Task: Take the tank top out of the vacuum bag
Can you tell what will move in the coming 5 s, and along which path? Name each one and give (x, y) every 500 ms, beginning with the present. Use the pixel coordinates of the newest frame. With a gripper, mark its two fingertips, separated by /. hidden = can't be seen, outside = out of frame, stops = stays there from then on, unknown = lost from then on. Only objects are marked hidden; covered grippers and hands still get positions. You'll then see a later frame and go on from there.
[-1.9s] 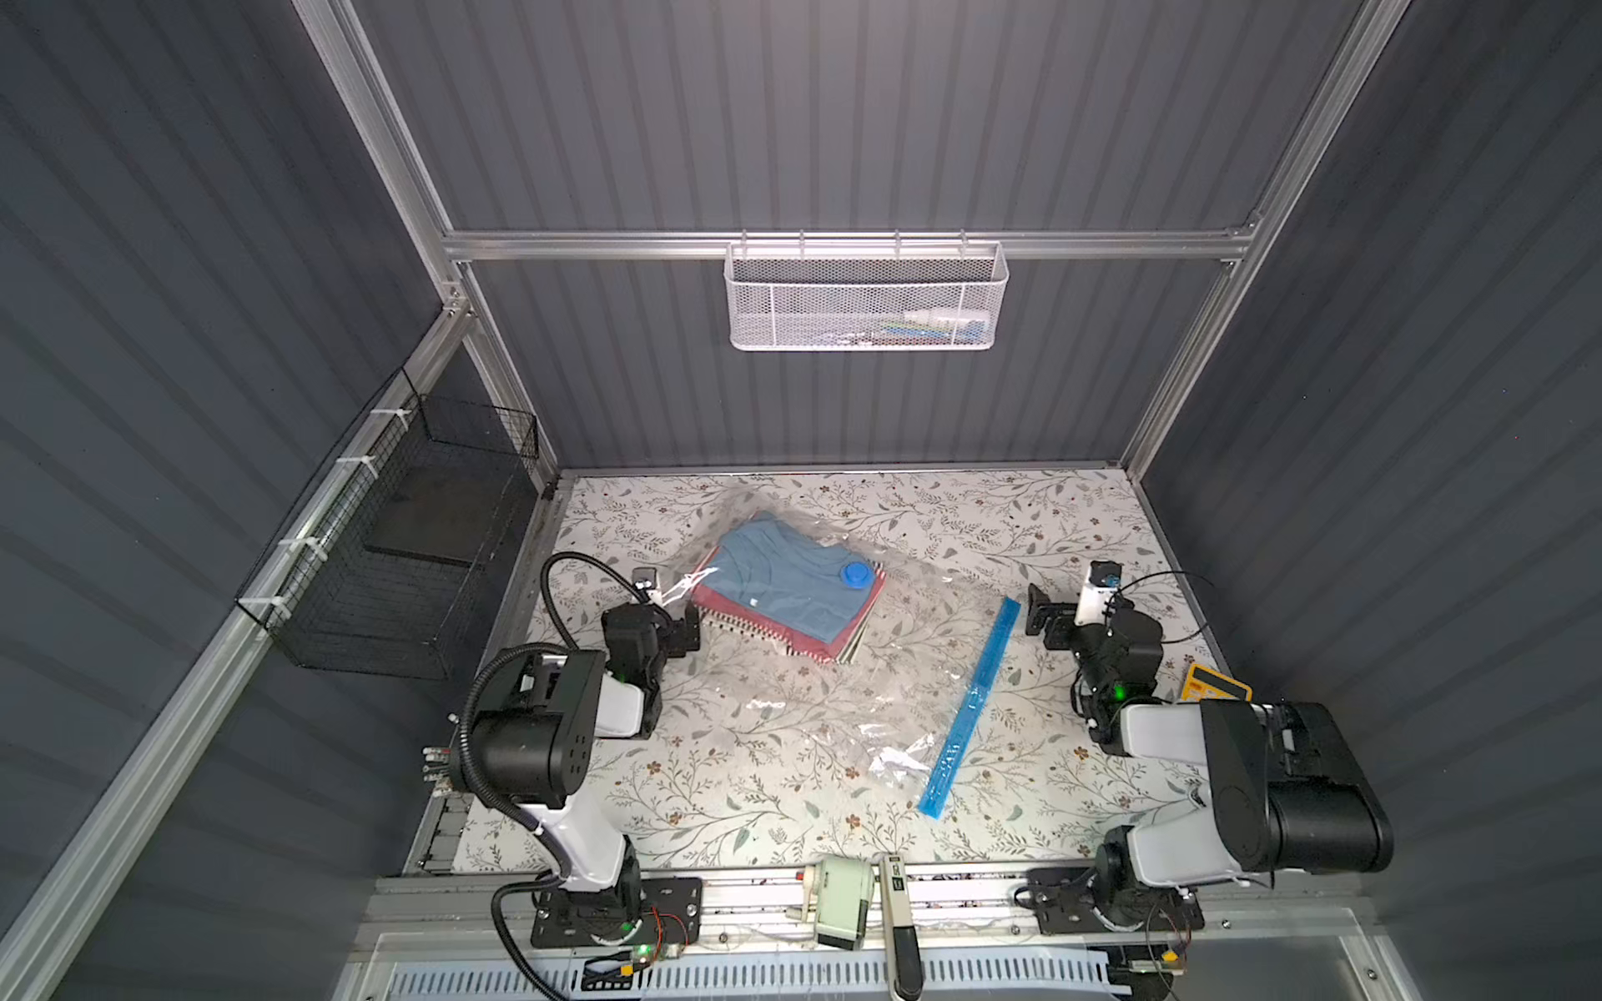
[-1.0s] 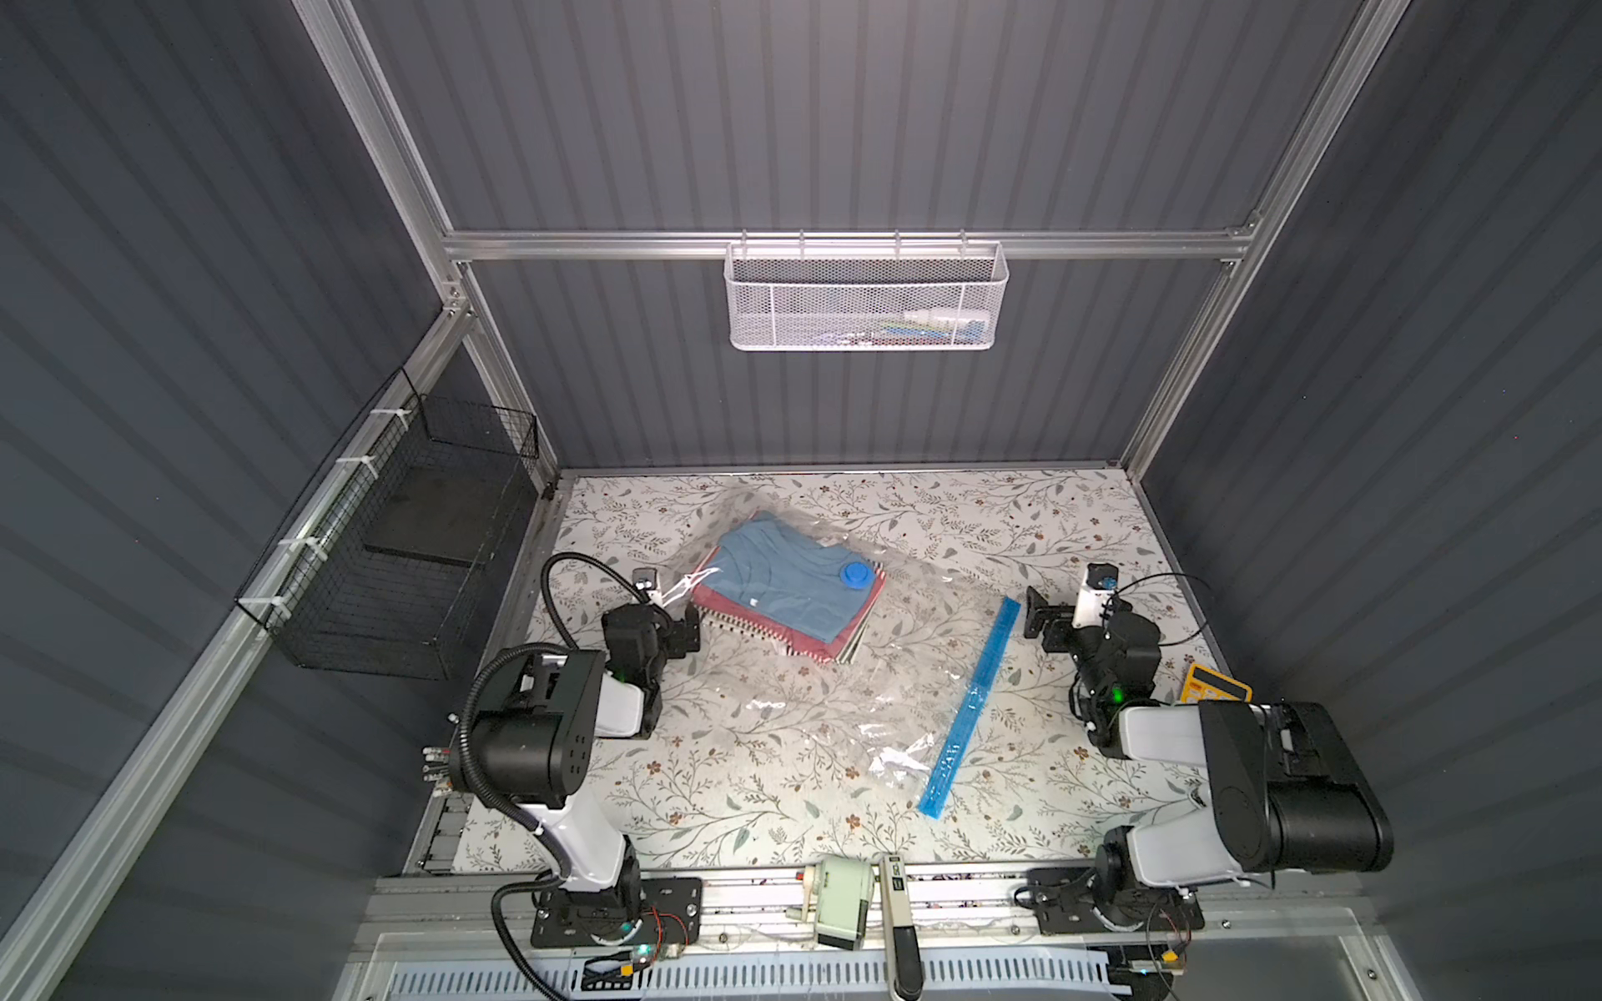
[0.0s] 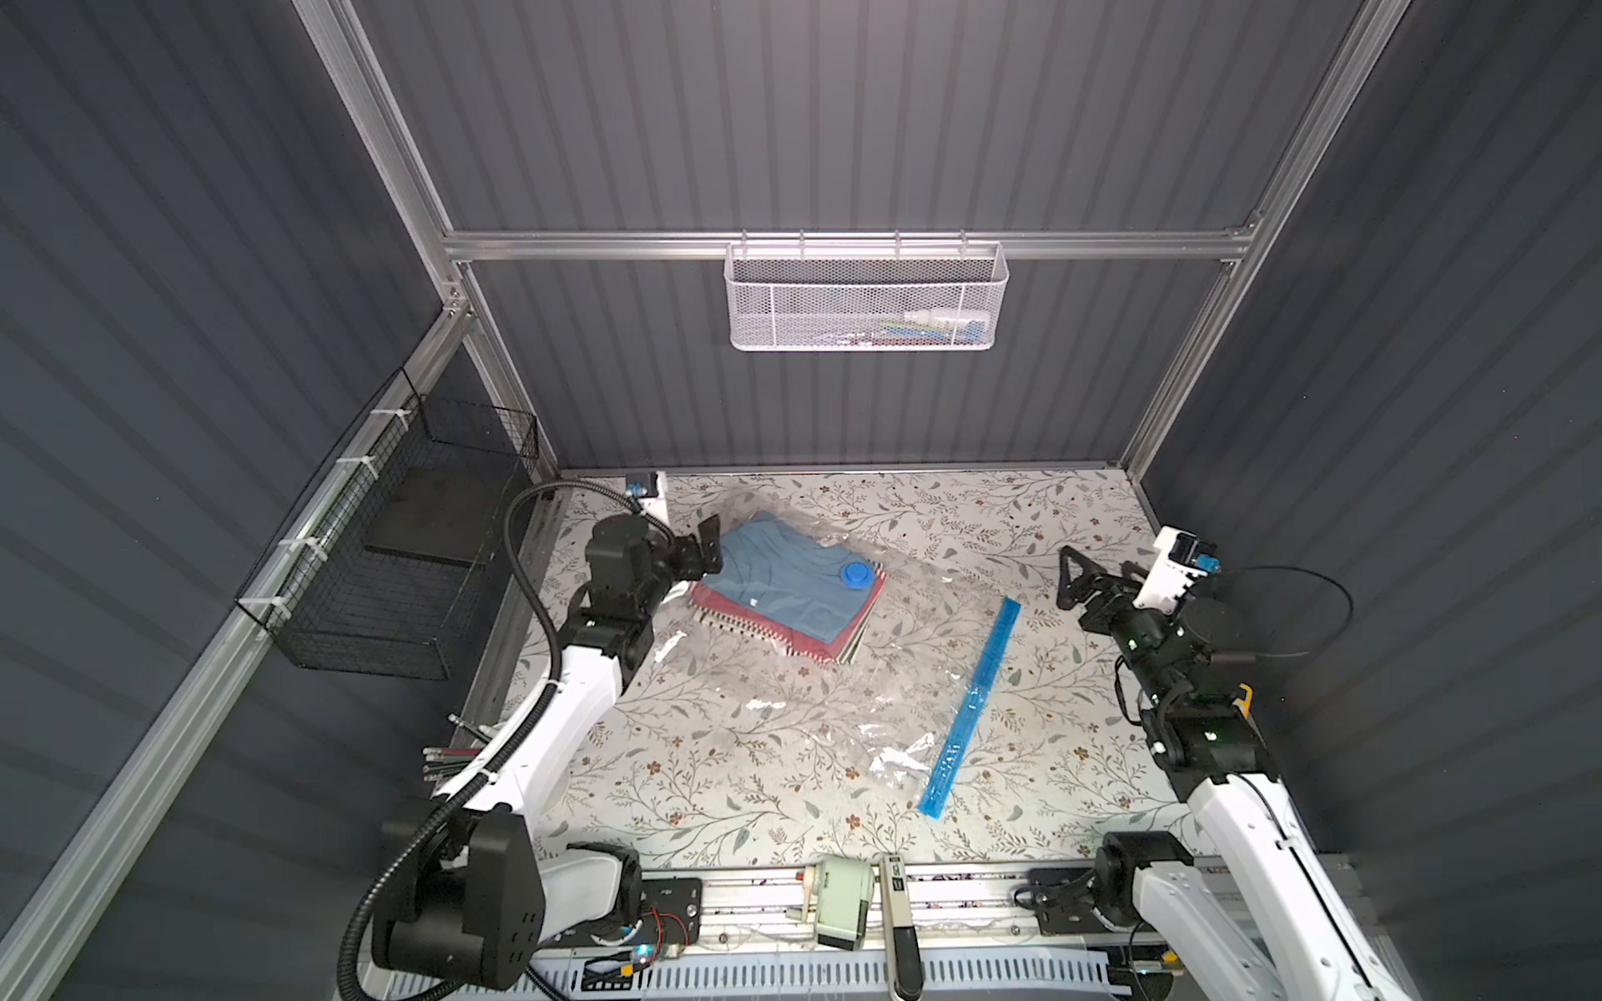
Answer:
left gripper: (713, 518)/(718, 561) (787, 599)/(781, 636) (836, 643)/(826, 673) (838, 646)/(828, 677) (836, 651)/(824, 684) (836, 653)/(824, 687) (840, 652)/(827, 690) (888, 664)/(871, 704) (921, 669)/(905, 708) (946, 670)/(933, 708) (959, 671)/(947, 708)
right gripper: (1064, 548)/(1059, 603) (1003, 631)/(1012, 670) (971, 681)/(986, 708) (971, 680)/(983, 708) (968, 677)/(980, 704) (961, 671)/(974, 693) (961, 666)/(966, 673) (959, 649)/(964, 656) (952, 642)/(957, 650) stops

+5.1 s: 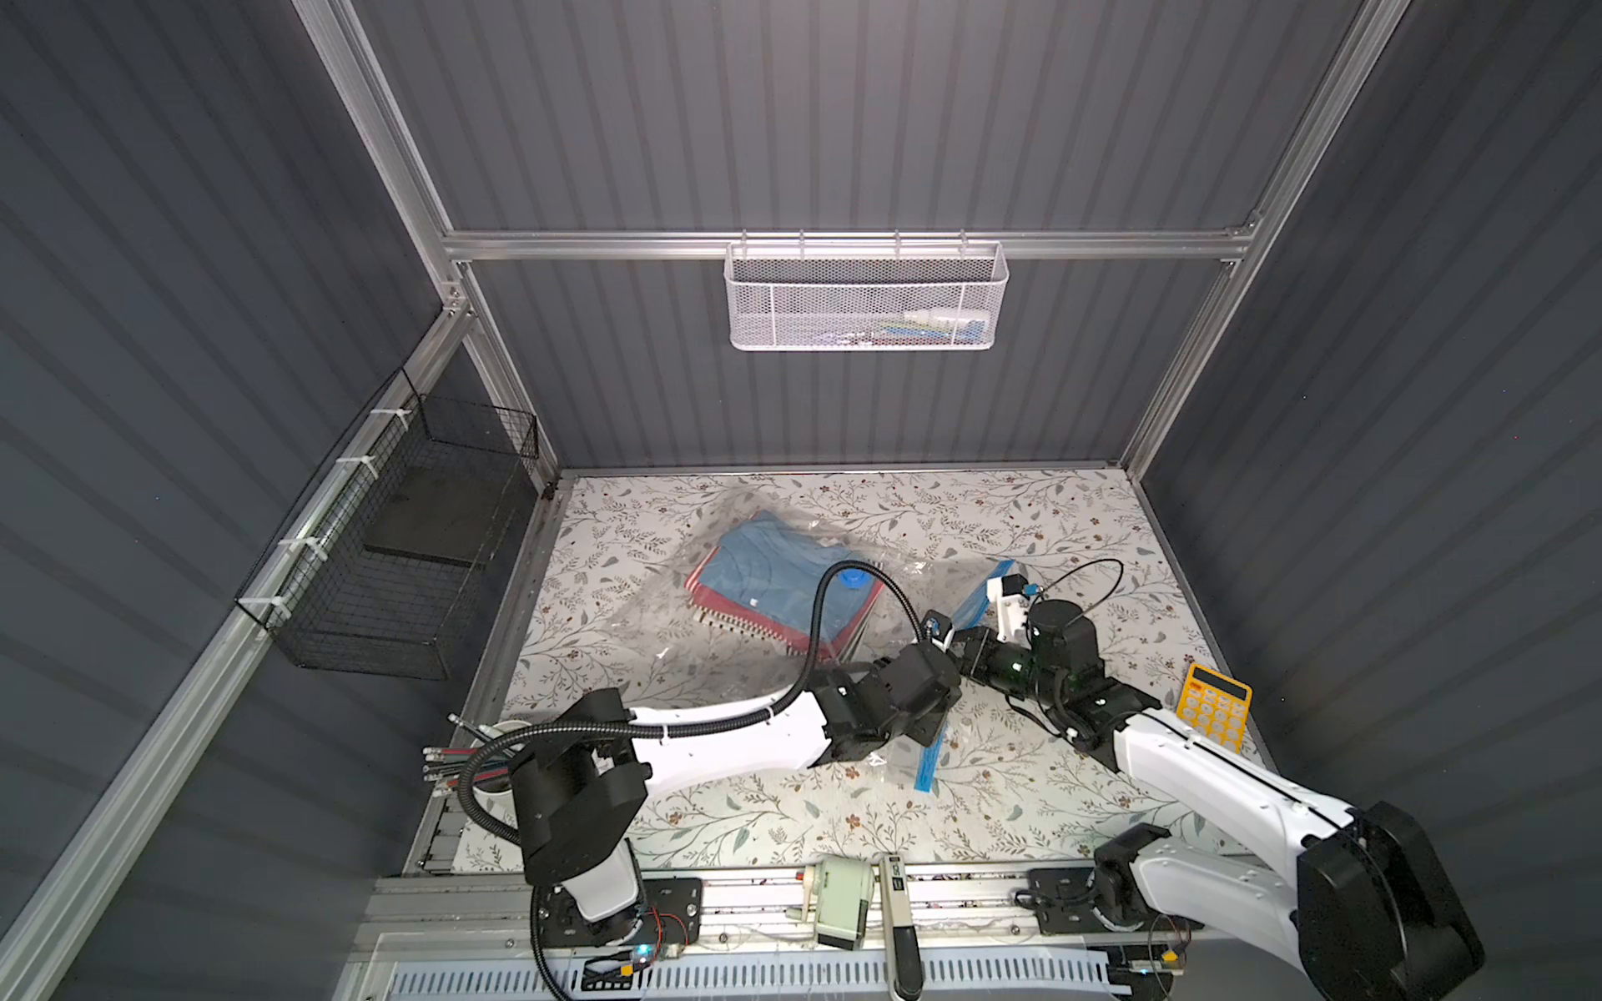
left gripper: (961, 671)/(949, 708) (976, 671)/(967, 704) (984, 681)/(981, 708) (984, 680)/(982, 705) (986, 678)/(984, 698) (976, 673)/(976, 688) (951, 673)/(951, 683) (948, 673)/(948, 683) (946, 670)/(946, 680) (944, 655)/(944, 665) (945, 644)/(945, 654)
right gripper: (946, 641)/(951, 648) (949, 641)/(954, 648) (949, 641)/(954, 649) (952, 646)/(957, 656) (961, 658)/(966, 668) (956, 656)/(961, 666) (946, 658)/(951, 666) (941, 662)/(946, 669) (942, 668)/(947, 676) (955, 689)/(960, 697) (966, 693)/(972, 706)

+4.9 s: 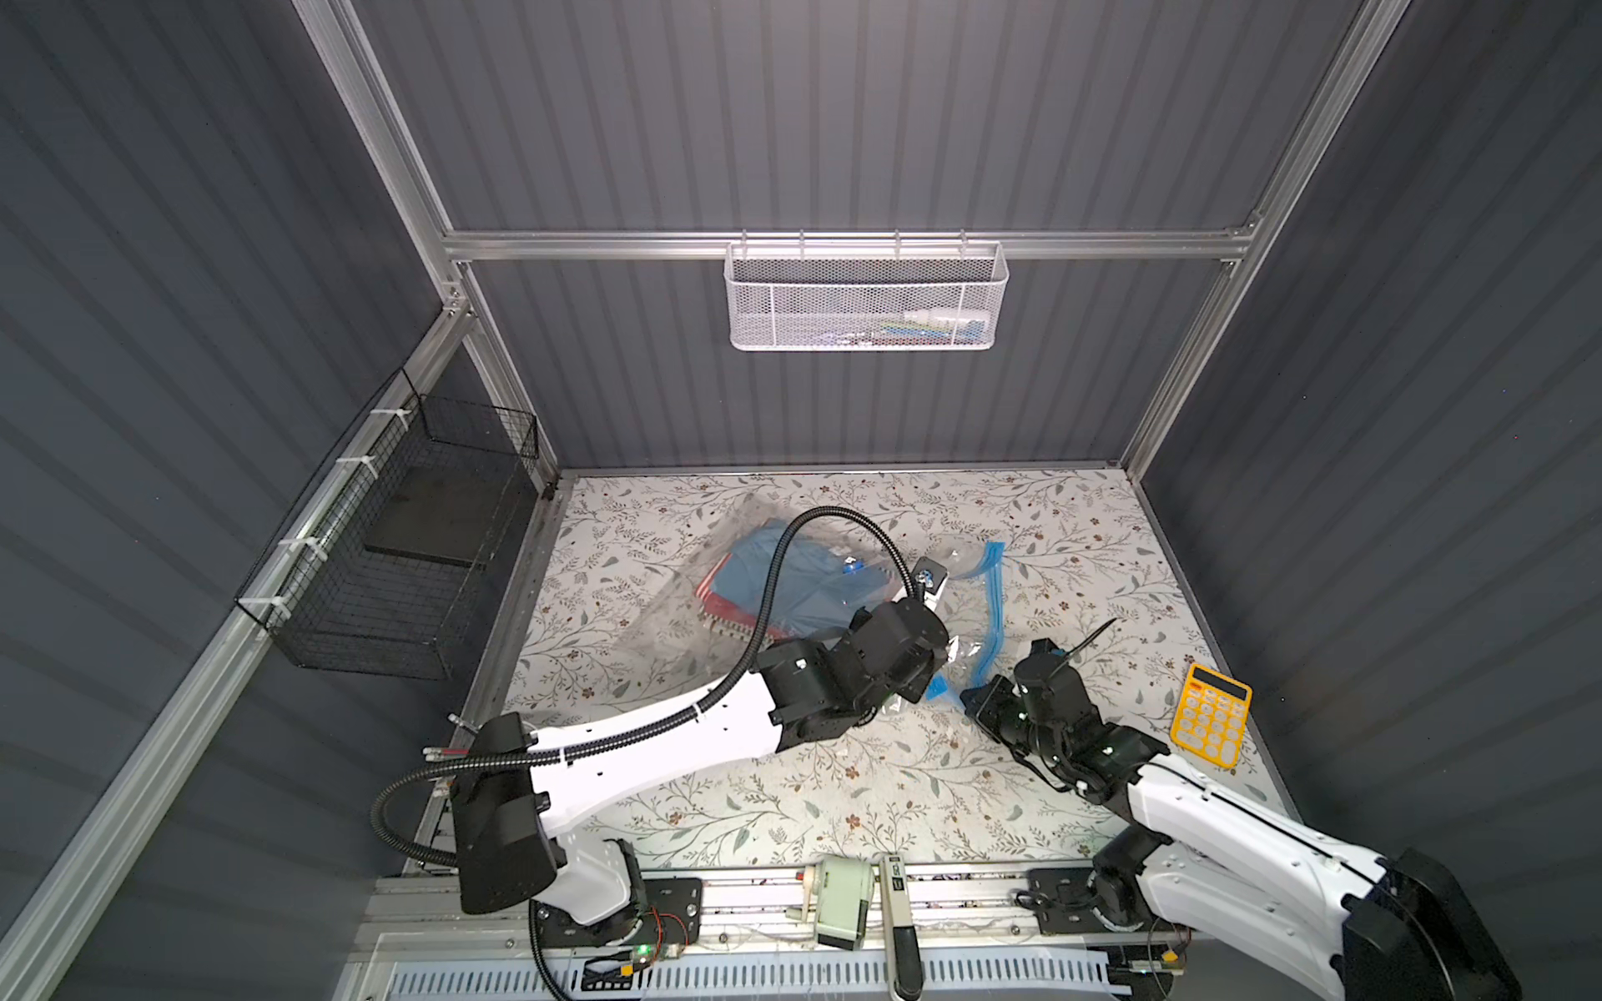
left gripper: (946, 643)/(946, 653) (938, 646)/(938, 656) (930, 650)/(930, 660) (922, 655)/(922, 665) (915, 659)/(915, 669) stops
right gripper: (961, 693)/(966, 703) (986, 693)/(994, 716) (984, 682)/(993, 711) (942, 654)/(947, 682) (907, 632)/(910, 660) (893, 626)/(895, 655) (880, 621)/(882, 648) (870, 614)/(873, 642) (861, 608)/(864, 633) (859, 606)/(862, 621) (871, 602)/(873, 610)

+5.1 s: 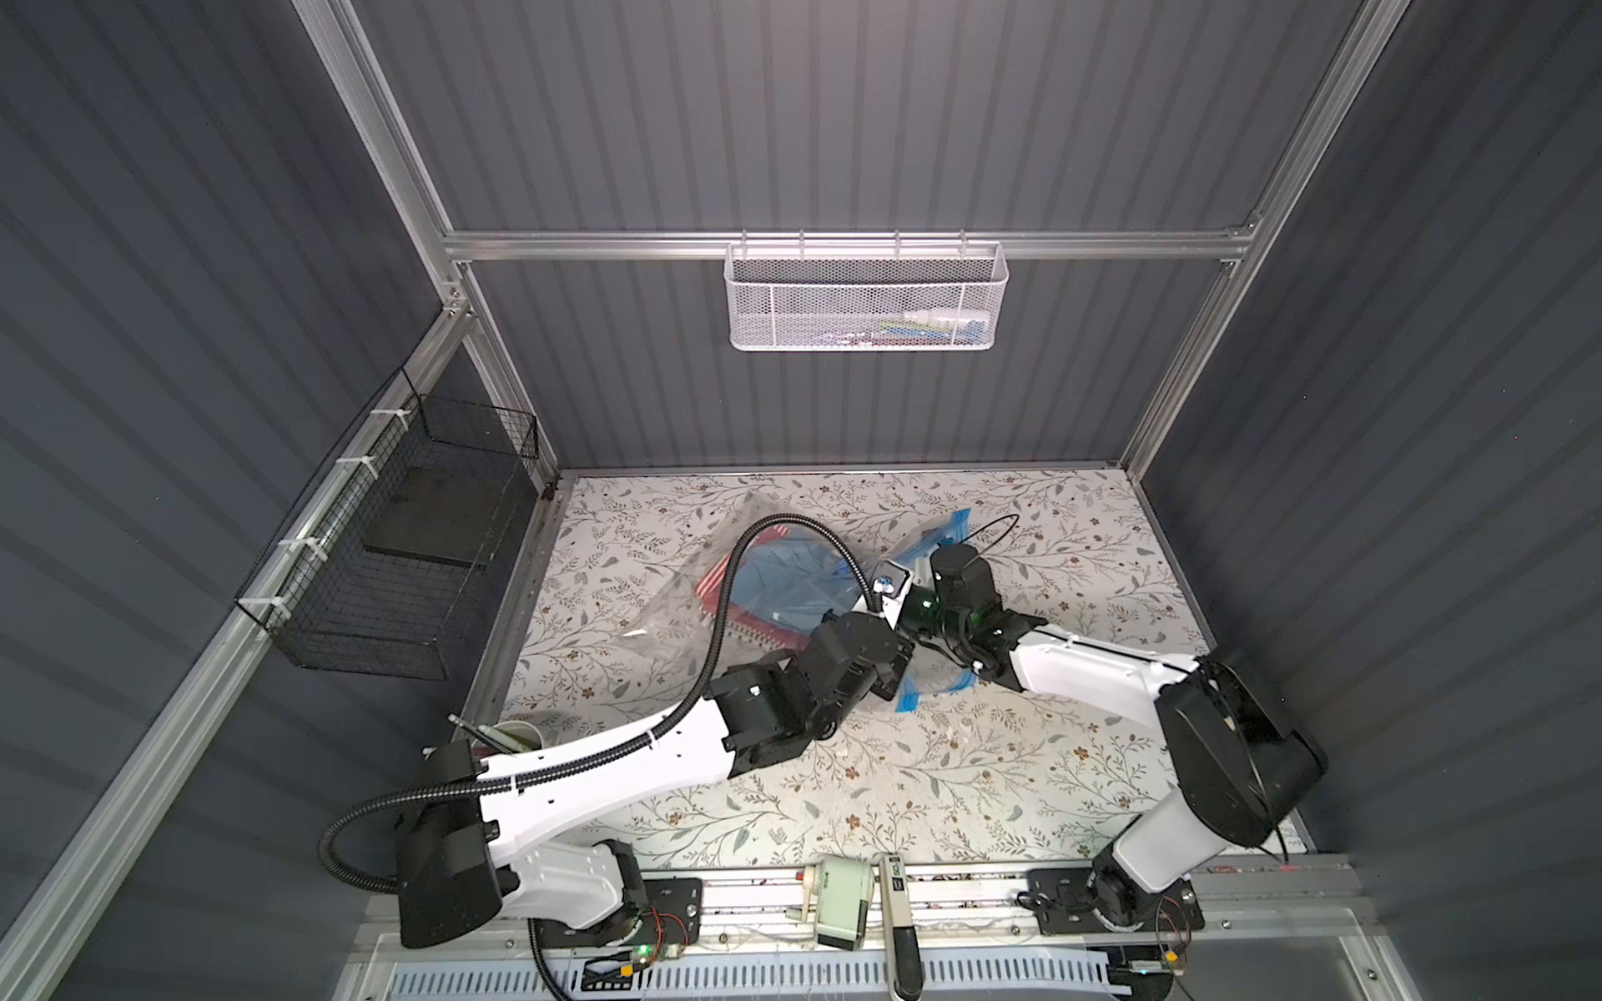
blue tank top: (804, 586) (836, 603) (843, 612) (844, 613) (844, 613) (849, 613) (889, 637) (928, 657) (963, 662) (1013, 655) (1066, 652)
right gripper: (874, 601)/(876, 608) (899, 616)/(901, 623) (907, 651)/(910, 661) (904, 646)/(909, 668) (891, 643)/(894, 661) (901, 641)/(904, 648) (923, 639)/(926, 647) (949, 636)/(951, 644) (991, 625)/(994, 633) (1054, 612)/(1056, 619) (1108, 605)/(1110, 613)

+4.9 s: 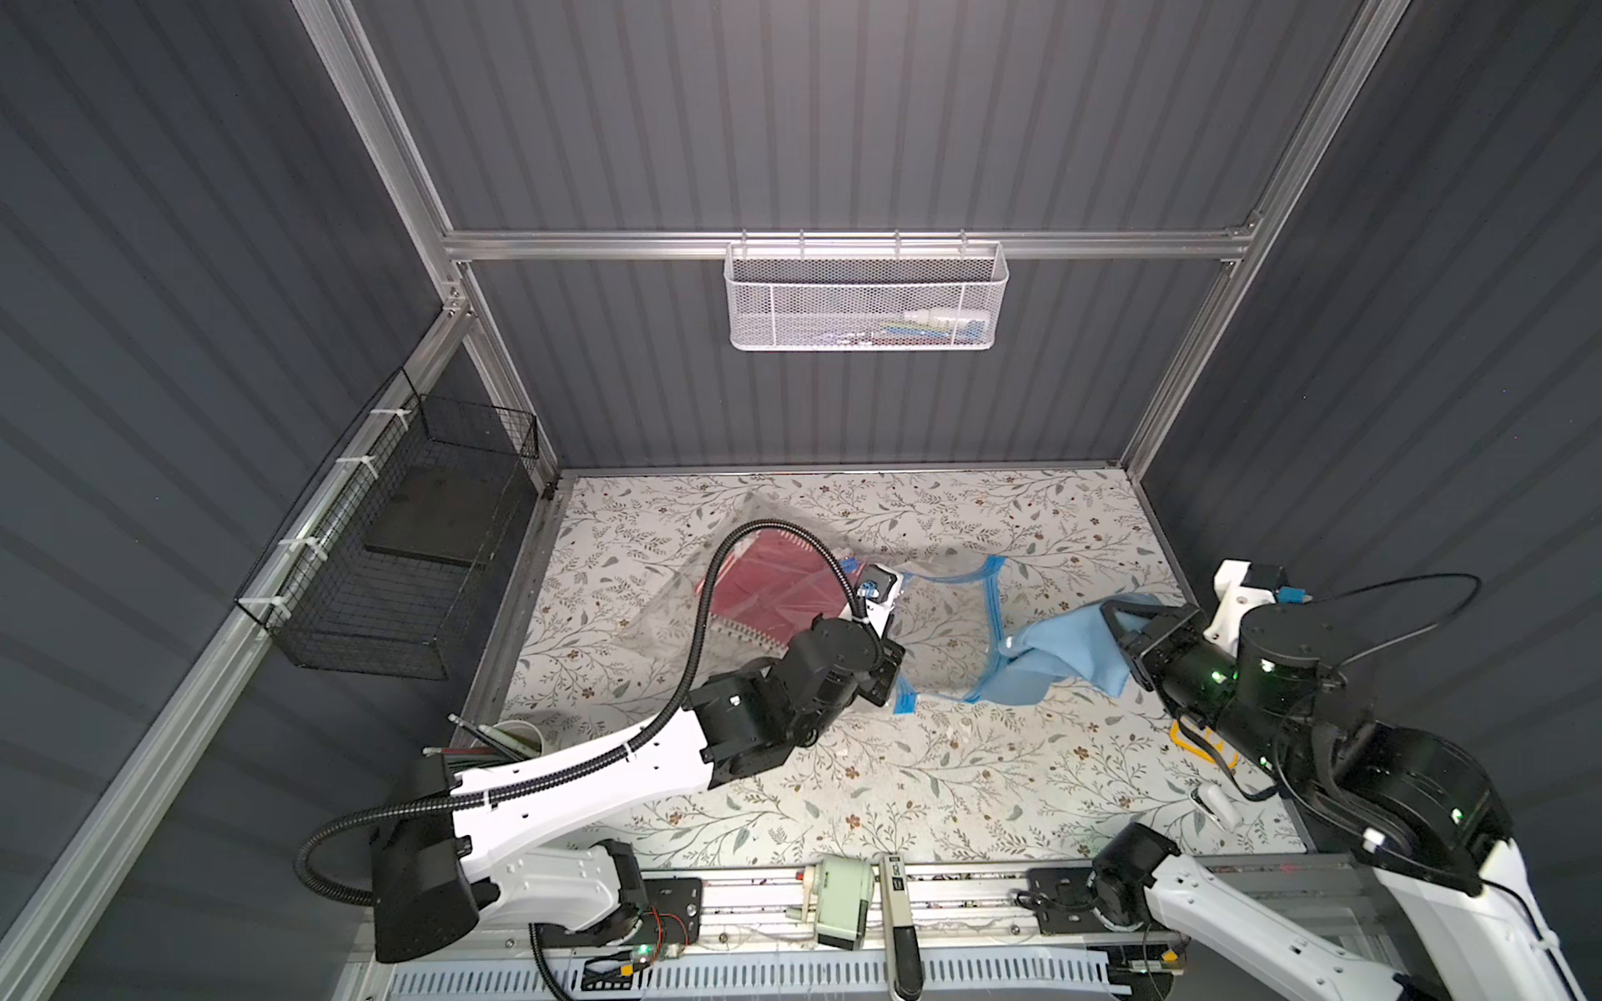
blue tank top: (1061, 651) (1086, 656) (1086, 641) (1083, 611) (1088, 571) (1083, 517) (1077, 486) (1068, 505) (1060, 536) (1061, 565) (1069, 577)
right gripper: (1104, 606)/(1106, 613) (1124, 603)/(1126, 611) (1124, 591)/(1126, 598) (1111, 559)/(1113, 566) (1110, 518)/(1112, 526) (1106, 471)/(1109, 479) (1102, 444)/(1104, 451) (1091, 474)/(1094, 482) (1081, 535)/(1083, 542) (1075, 578)/(1081, 589) (1064, 564)/(1065, 584)

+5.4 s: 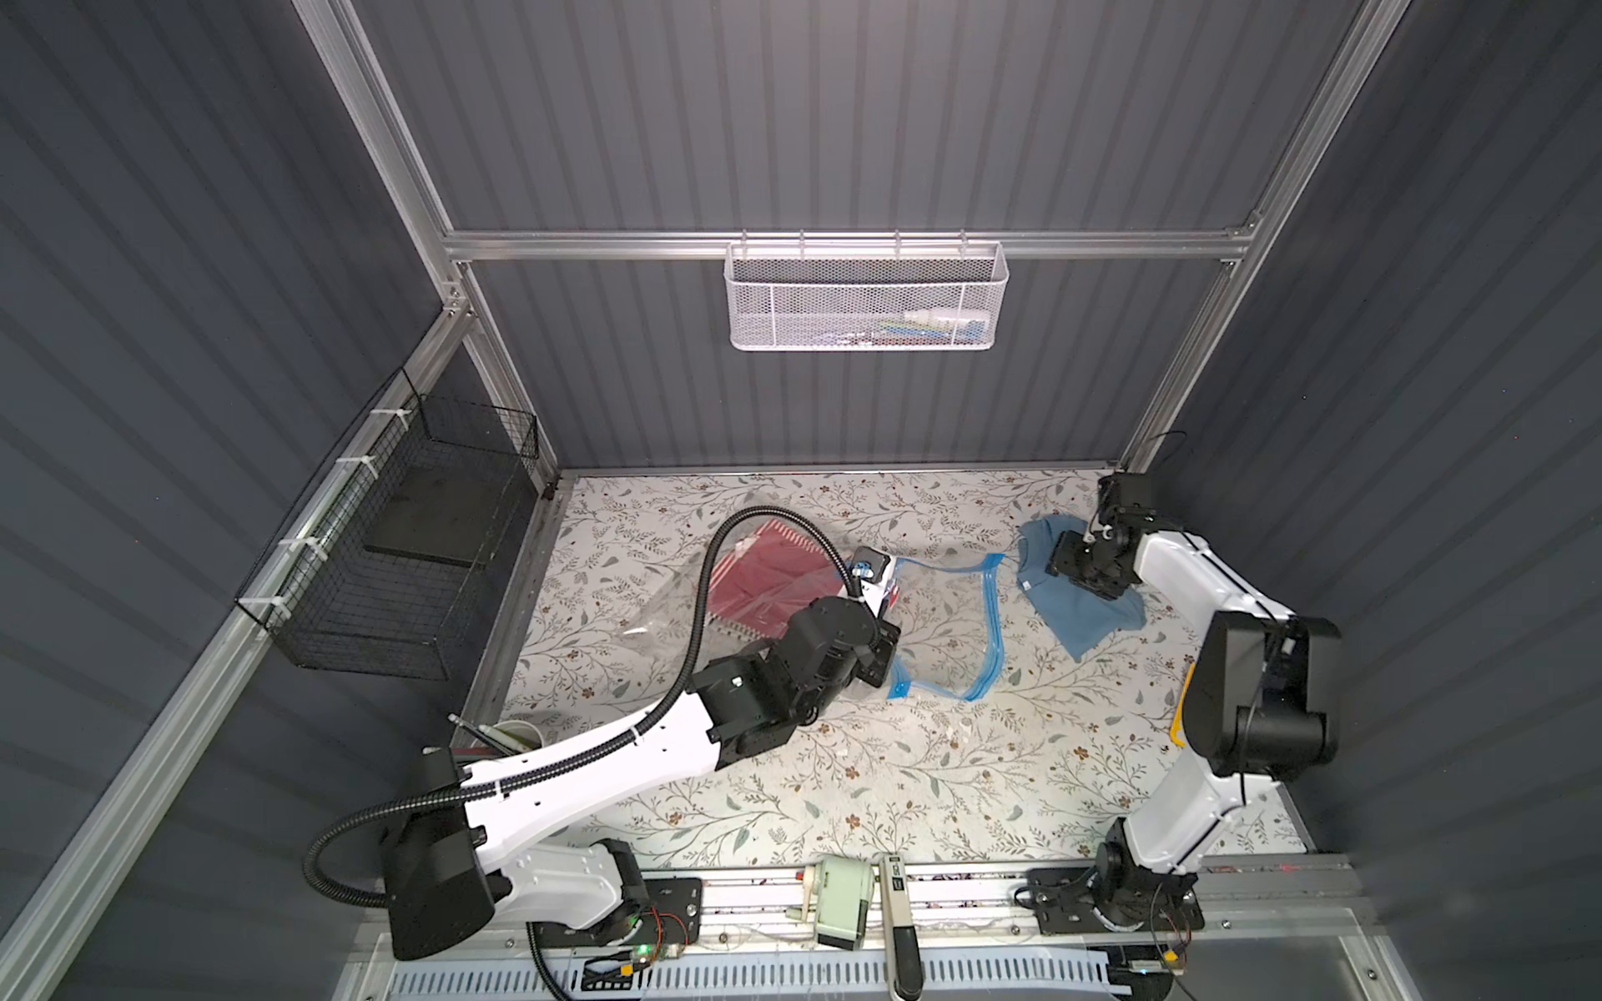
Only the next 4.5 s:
blue tank top: (1076, 583) (1076, 586) (1076, 586) (1075, 584) (1073, 581) (1071, 575) (1058, 570) (1024, 564) stops
right gripper: (1054, 543)/(1049, 571) (1019, 549)/(1019, 574) (1019, 556)/(1022, 579) (1028, 551)/(1031, 567) (1037, 542)/(1040, 552) (1047, 526)/(1049, 536) (1036, 517)/(1039, 528) (1002, 532)/(1000, 549) (1031, 542)/(1021, 568) (1041, 566)/(1029, 596)

